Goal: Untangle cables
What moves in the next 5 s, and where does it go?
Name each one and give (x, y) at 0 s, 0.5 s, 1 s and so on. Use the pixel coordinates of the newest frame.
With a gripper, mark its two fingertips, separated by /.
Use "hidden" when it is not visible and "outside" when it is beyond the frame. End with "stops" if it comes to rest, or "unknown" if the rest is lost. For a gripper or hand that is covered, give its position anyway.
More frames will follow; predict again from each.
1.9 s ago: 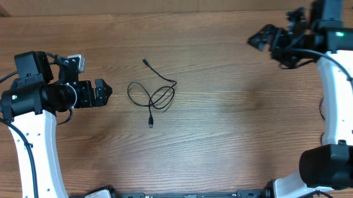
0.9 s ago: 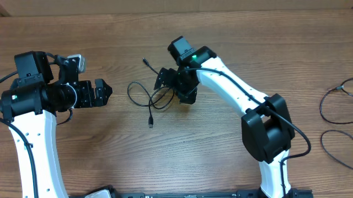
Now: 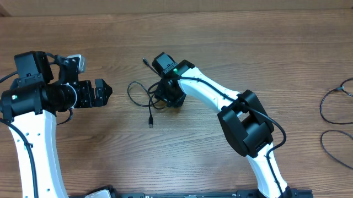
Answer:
black USB cable: (153, 94) (171, 85) (248, 51) (339, 58) (344, 60) (341, 60) (340, 63) stops
robot's right gripper: (160, 98)/(170, 103) (174, 88)/(174, 88) (259, 51)/(259, 51) (352, 59)/(352, 59) outside outside (339, 51)/(348, 75) (292, 43)/(311, 61) (229, 49)/(254, 55) (223, 51)/(248, 55) (223, 51)/(248, 55)

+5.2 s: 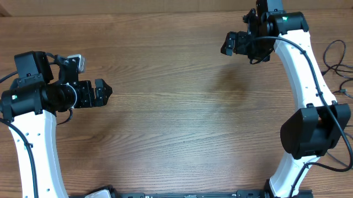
robot's left gripper: (84, 93)/(111, 90) (84, 90)/(111, 87) (107, 43)/(139, 57) (107, 68)/(142, 87) (107, 101)/(142, 116) (93, 106)/(127, 111) (94, 116)/(123, 115) stops

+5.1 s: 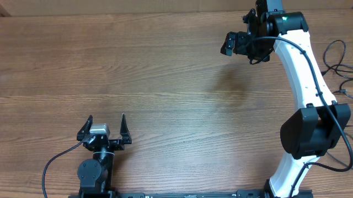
robot's right gripper: (224, 51)/(248, 56) (224, 51)/(248, 55) (238, 37)/(267, 40) (253, 28)/(287, 28) (252, 70)/(284, 65) (249, 92)/(279, 86) (249, 102)/(277, 96) (247, 106)/(274, 100) (248, 111)/(276, 106) (248, 113)/(276, 109) (247, 114)/(277, 108)

